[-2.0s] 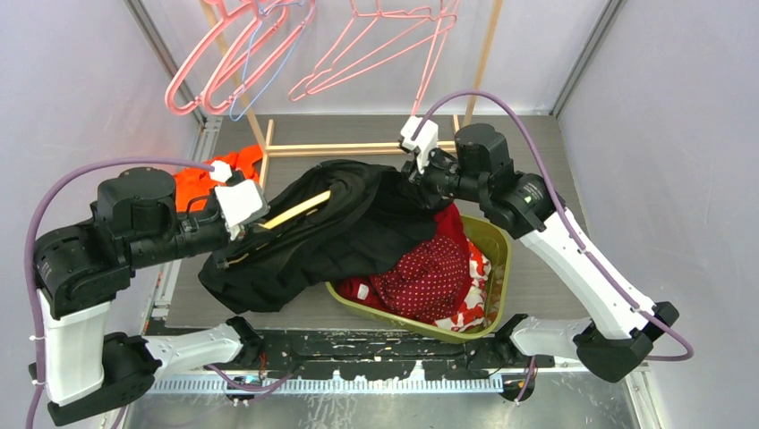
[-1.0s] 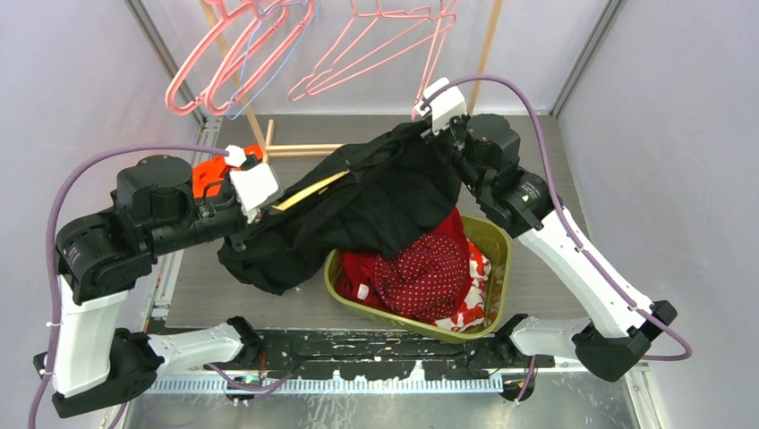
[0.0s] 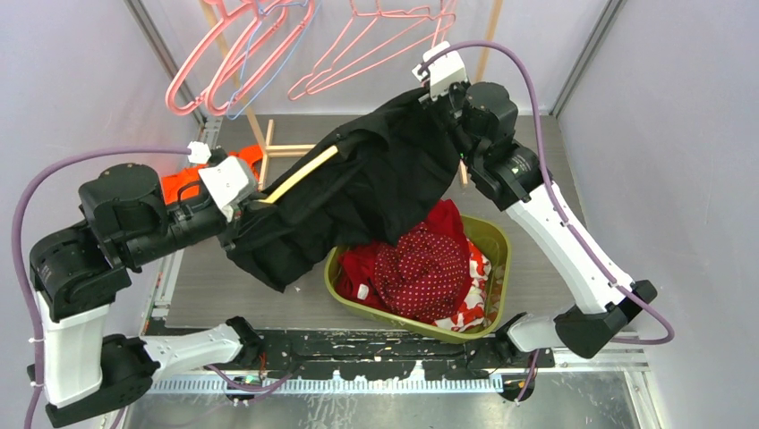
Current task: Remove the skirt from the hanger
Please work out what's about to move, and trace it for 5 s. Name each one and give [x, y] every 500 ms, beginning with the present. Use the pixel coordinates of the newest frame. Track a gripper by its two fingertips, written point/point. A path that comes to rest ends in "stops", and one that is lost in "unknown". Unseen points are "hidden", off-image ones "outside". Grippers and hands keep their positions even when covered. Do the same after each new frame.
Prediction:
black skirt: [346, 193] [346, 191] [343, 192] [323, 202] [308, 210] [282, 212] [281, 211] [263, 227] [272, 237] [282, 231] [283, 216]
yellow hanger: [288, 192] [288, 195] [283, 198] [263, 201] [250, 201] [222, 194] [220, 190] [221, 186] [263, 186] [295, 174] [300, 155]
robot's left gripper: [271, 202]/[273, 205] [297, 216]/[299, 218] [264, 210]/[266, 213] [237, 215]/[239, 217] [236, 213]/[238, 215] [177, 224]/[179, 226] [185, 224]/[187, 226] [178, 216]/[180, 218] [244, 202]/[246, 204] [276, 190]/[278, 192] [295, 166]/[297, 168]
robot's right gripper: [445, 83]/[445, 83] [441, 91]/[441, 91] [430, 82]/[430, 82] [405, 93]/[405, 93] [413, 115]/[413, 115] [393, 108]/[393, 108] [394, 120]/[394, 120] [464, 104]/[488, 97] [397, 109]/[423, 94] [367, 123]/[391, 108] [363, 113]/[387, 99]

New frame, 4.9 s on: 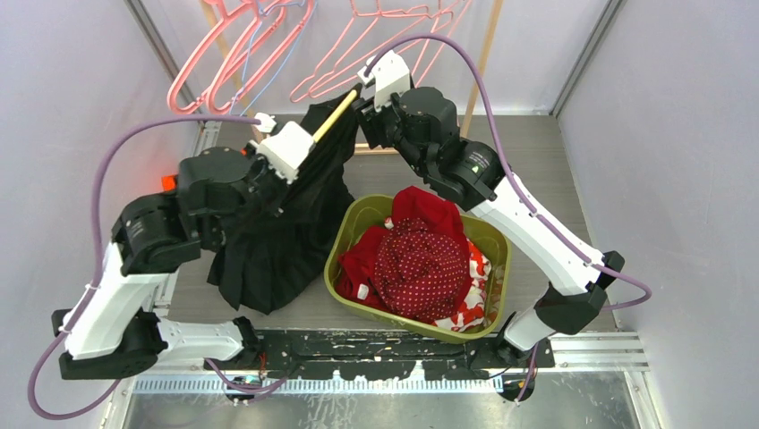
robot's right gripper: [364, 115]/[388, 100] [355, 103]/[379, 90] [351, 102]/[375, 89] [350, 102]/[374, 89] [350, 102]/[374, 90] [348, 102]/[374, 88] [341, 107]/[370, 94] [343, 115]/[350, 112] [348, 110]/[360, 104] [341, 112]/[361, 104] [331, 115]/[357, 104]

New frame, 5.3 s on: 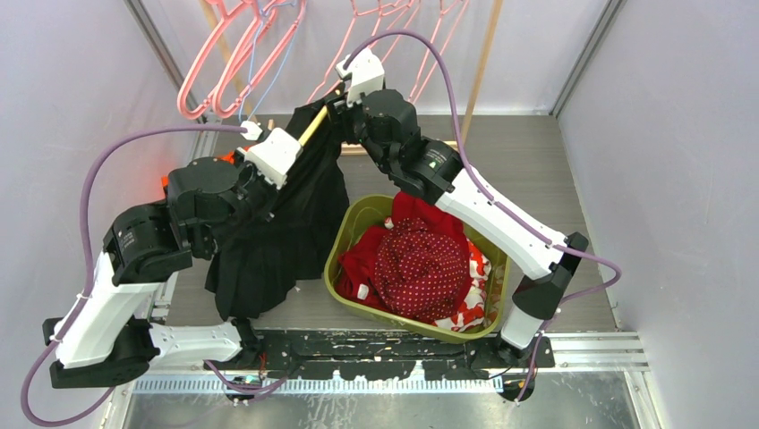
robot's right gripper: [332, 112]/[358, 101] [344, 120]/[366, 112] [341, 117]/[363, 109] [348, 118]/[370, 111] [346, 123]/[367, 115] [331, 117]/[353, 109] [342, 110]/[344, 109] [343, 112]/[358, 107] [339, 118]/[361, 111] [336, 113]/[359, 107] [331, 112]/[353, 106]

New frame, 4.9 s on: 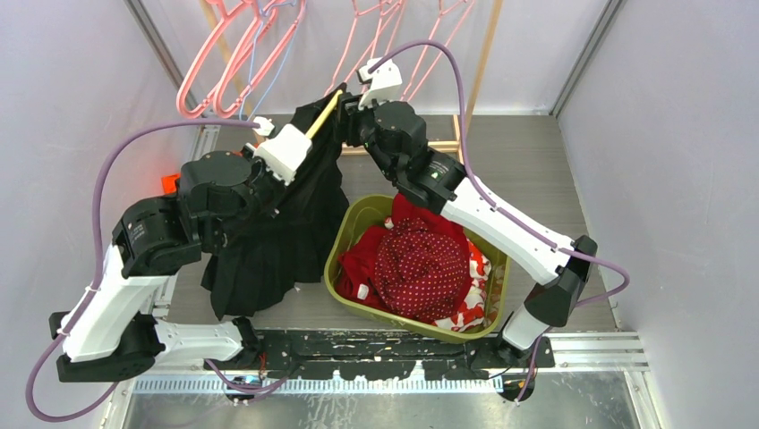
black skirt: [277, 216] [281, 213] [282, 213] [286, 212] [298, 205] [300, 207] [299, 215] [325, 188] [365, 145] [416, 126] [479, 202]
yellow hanger: [295, 155] [300, 154] [300, 153] [301, 153] [304, 148] [295, 134] [301, 115] [304, 94] [280, 111] [269, 127] [278, 135]
robot's left gripper: [285, 167]/[287, 169] [290, 167]/[292, 169] [290, 167]/[292, 168] [289, 168]/[291, 169] [292, 168]/[294, 170] [275, 169]/[278, 171] [281, 149]/[284, 151] [307, 115]/[310, 117] [245, 143]/[248, 145] [262, 154]/[265, 156] [270, 158]/[273, 159]
robot's right gripper: [331, 111]/[354, 106] [331, 116]/[351, 112] [334, 107]/[336, 106] [356, 99]/[356, 99] [377, 79]/[377, 79] [374, 76]/[374, 76] [366, 115]/[366, 115] [359, 130]/[359, 130] [396, 35]/[396, 35] [463, 3]/[463, 3] [480, 81]/[480, 81]

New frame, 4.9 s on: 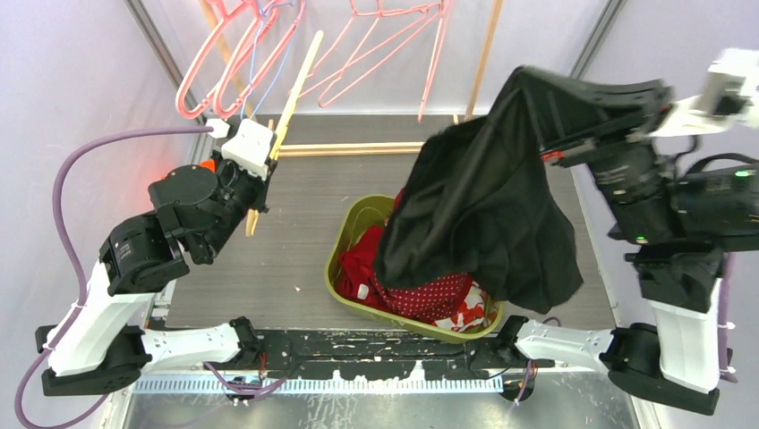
black skirt: [489, 196] [423, 239] [418, 252] [427, 259] [423, 264] [415, 262] stops
yellow hanger: [279, 135] [273, 138] [262, 140] [266, 148] [270, 149] [264, 150] [278, 143] [272, 122] [314, 101] [328, 80] [304, 81]
robot's left gripper: [270, 158]/[273, 159] [258, 163]/[261, 164] [255, 166]/[258, 167] [252, 164]/[255, 165] [264, 166]/[267, 167] [255, 168]/[257, 169] [269, 153]/[272, 154] [280, 121]/[282, 122] [308, 89]/[310, 89] [322, 76]/[324, 76] [295, 77]/[297, 78]
robot's right gripper: [508, 64]/[508, 64] [386, 153]/[386, 153] [424, 233]/[424, 233] [427, 275]/[427, 275] [413, 281]/[414, 281] [417, 256]/[438, 250] [437, 183]/[471, 179] [434, 130]/[477, 125] [447, 101]/[494, 96] [405, 122]/[445, 111] [334, 148]/[366, 134]

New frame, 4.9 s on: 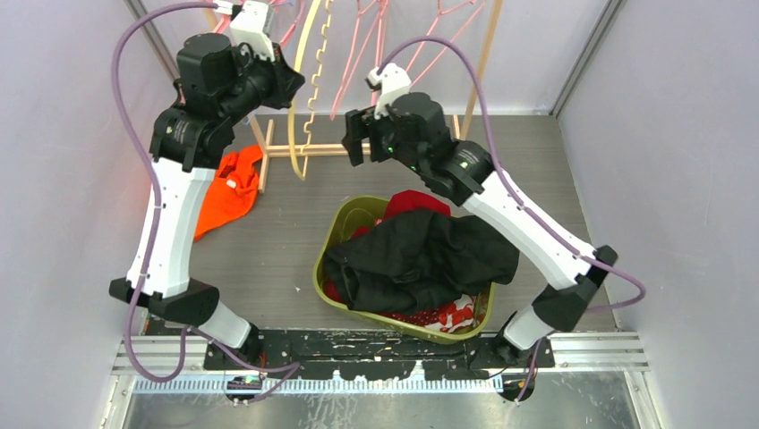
yellow hanger: [306, 78] [303, 84] [303, 85] [300, 86] [306, 103] [311, 106] [294, 86] [291, 95] [314, 60] [322, 49] [330, 50]
robot's left gripper: [298, 76]/[301, 77] [299, 86]/[301, 87] [298, 86]/[300, 87] [286, 86]/[288, 86] [274, 118]/[282, 120] [256, 145]/[266, 149] [253, 154]/[262, 157] [250, 156]/[260, 160] [245, 160]/[255, 164] [248, 157]/[257, 160] [274, 130]/[283, 133]
robot's right gripper: [343, 142]/[376, 129] [290, 155]/[320, 137] [271, 159]/[300, 143] [272, 155]/[275, 153] [269, 180]/[272, 178] [276, 174]/[279, 172] [254, 139]/[256, 138] [253, 141]/[255, 141] [273, 74]/[275, 74] [284, 72]/[286, 72] [290, 67]/[292, 67]

